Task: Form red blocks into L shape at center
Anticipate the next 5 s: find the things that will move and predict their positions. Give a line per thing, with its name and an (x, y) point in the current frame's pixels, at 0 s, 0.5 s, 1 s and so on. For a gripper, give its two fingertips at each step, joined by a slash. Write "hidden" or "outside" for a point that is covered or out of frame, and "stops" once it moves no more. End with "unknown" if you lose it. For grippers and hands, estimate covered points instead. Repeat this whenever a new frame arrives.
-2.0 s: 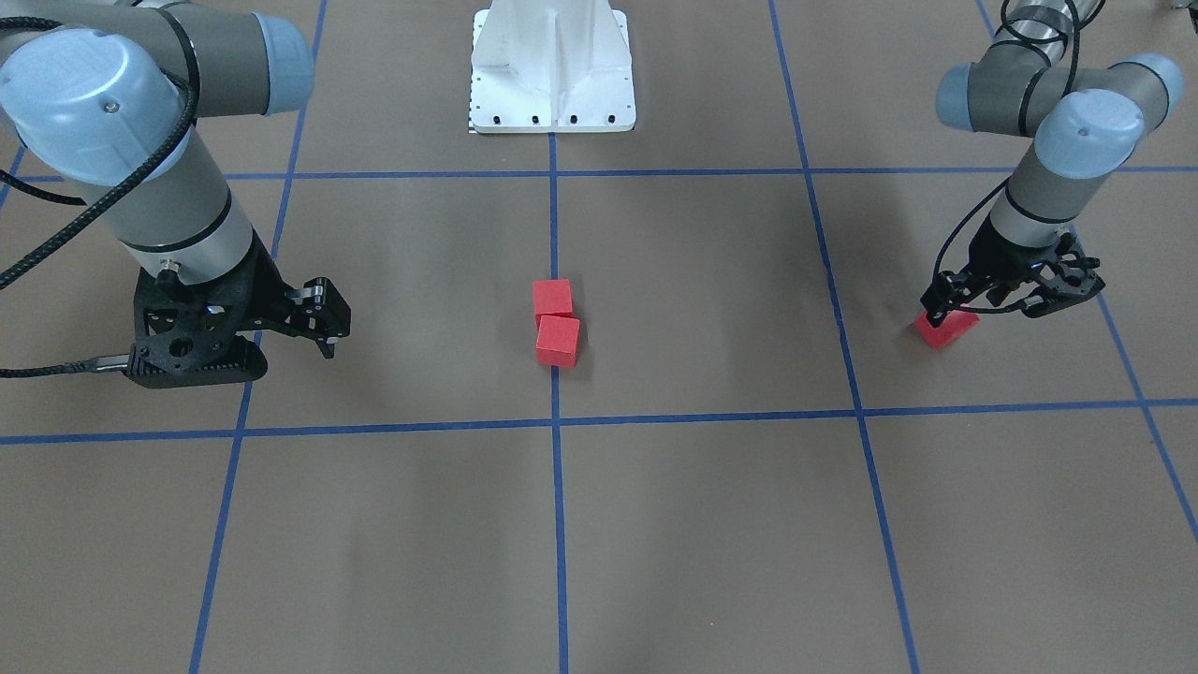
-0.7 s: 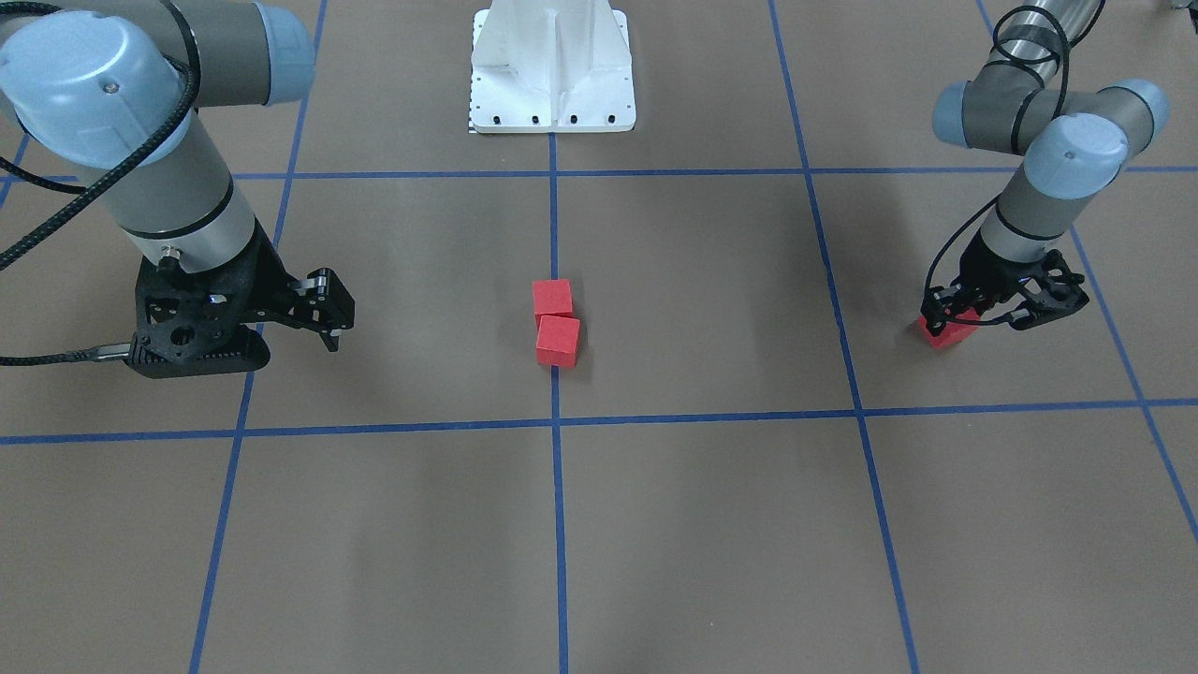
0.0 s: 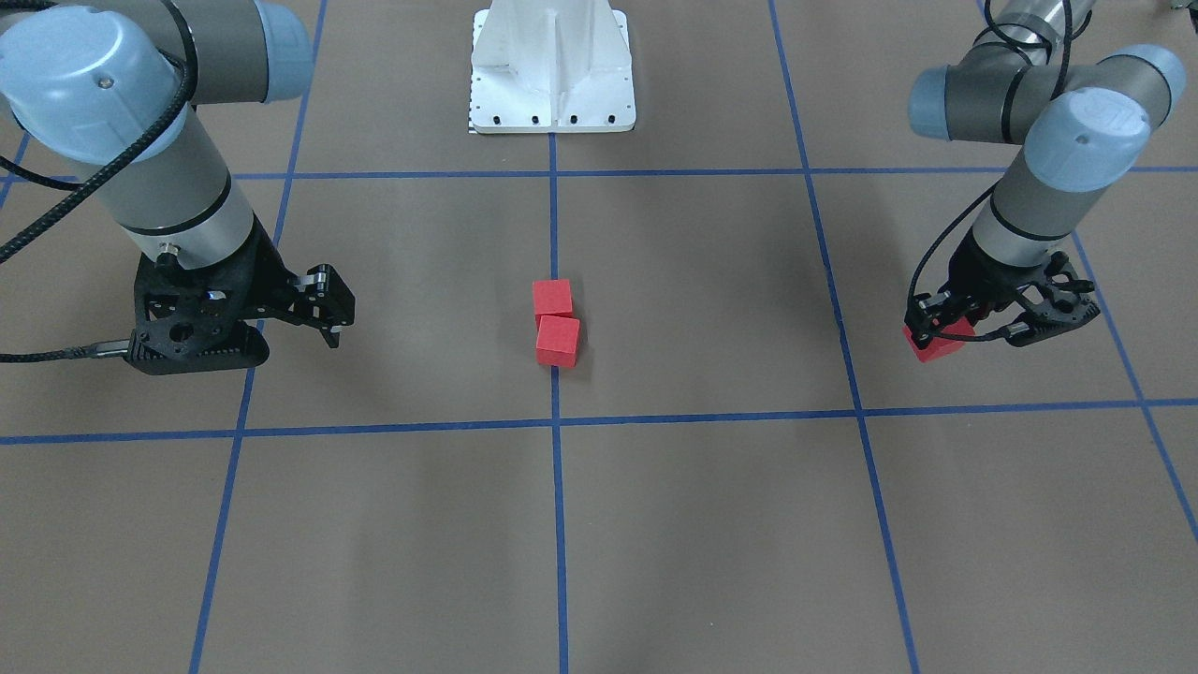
red cube: (938, 335) (907, 347) (894, 348) (854, 336) (800, 336) (737, 349) (686, 358) (642, 365) (615, 355) (595, 340) (590, 335)
robot's left gripper: (957, 332)/(920, 343) (925, 348)/(881, 352) (909, 357)/(861, 347) (890, 360)/(845, 335) (818, 345)/(780, 316) (738, 370)/(712, 336) (675, 385)/(658, 347) (639, 388)/(628, 351) (618, 379)/(609, 343) (596, 362)/(590, 327) (591, 356)/(585, 321)
robot's right gripper: (332, 341)/(238, 348) (334, 340)/(242, 347) (333, 340)/(241, 347) (333, 341)/(241, 348) (331, 342)/(239, 349) (321, 344)/(228, 351) (276, 359)/(183, 368) (249, 365)/(155, 373) stops

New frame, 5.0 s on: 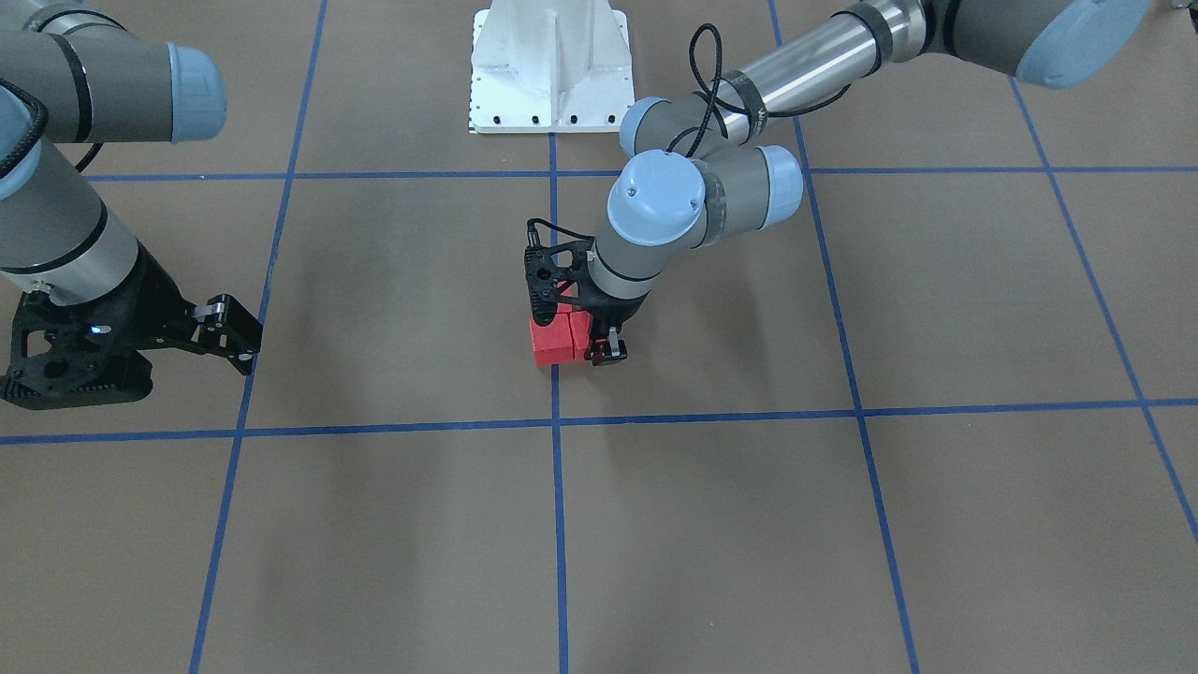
robot's left gripper: (591, 356)/(585, 321) (591, 354)/(585, 319) (584, 349)/(579, 314) (583, 348)/(578, 313) (585, 351)/(579, 310) (588, 355)/(581, 312) (600, 364)/(591, 321) (606, 358)/(597, 314) (651, 366)/(636, 320) (808, 408)/(767, 348) (1073, 394)/(1000, 343)
robot's right gripper: (245, 368)/(151, 376) (246, 368)/(151, 376) (247, 368)/(152, 376) (249, 368)/(154, 376) (250, 368)/(155, 376) (250, 368)/(156, 376) (252, 367)/(157, 376) (252, 367)/(158, 376) (252, 367)/(158, 375) (235, 371)/(139, 379) (162, 378)/(59, 390)

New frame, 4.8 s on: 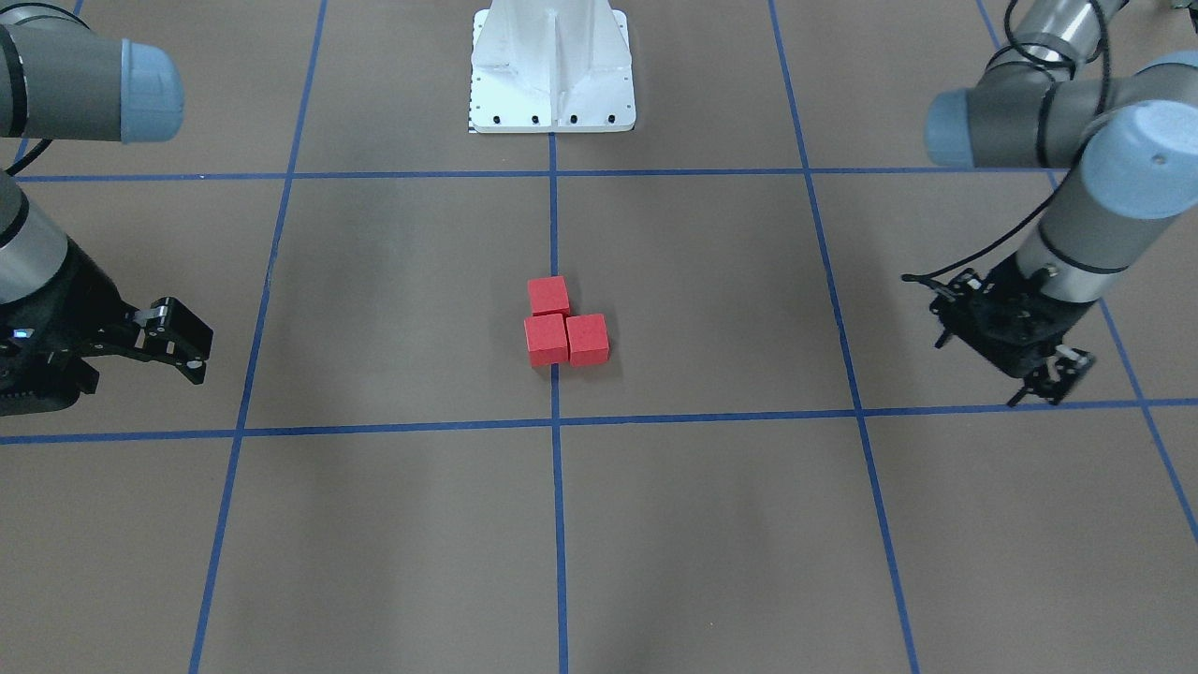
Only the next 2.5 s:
robot's left gripper: (999, 401)/(935, 347) outside/(1114, 341) outside/(1168, 325) outside/(1175, 299) outside outside
robot's right gripper: (197, 376)/(97, 385) (50, 373)/outside outside outside outside outside

